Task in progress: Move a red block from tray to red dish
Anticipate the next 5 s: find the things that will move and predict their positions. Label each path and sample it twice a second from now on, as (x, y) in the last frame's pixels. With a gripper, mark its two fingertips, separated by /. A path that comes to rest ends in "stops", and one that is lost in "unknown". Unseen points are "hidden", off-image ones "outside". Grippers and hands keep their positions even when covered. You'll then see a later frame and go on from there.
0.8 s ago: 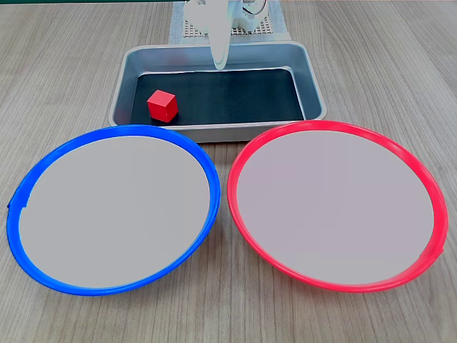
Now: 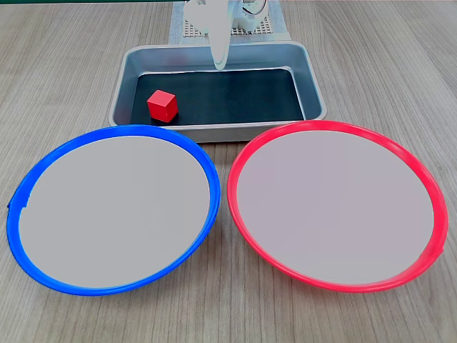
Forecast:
red cube block: (162, 106) (162, 106) (162, 106) (171, 96) (180, 86) (267, 112) (329, 199) (338, 219) stops
white robot gripper: (219, 67)/(221, 70) (214, 67)/(216, 69) (161, 43)/(168, 47) (165, 64)/(174, 60) (169, 86)/(180, 74) (255, 117)/(264, 103) (320, 162)/(304, 153) (243, 56)/(239, 56) (223, 40)/(224, 43) (225, 57)/(226, 59) (226, 66)/(228, 69)

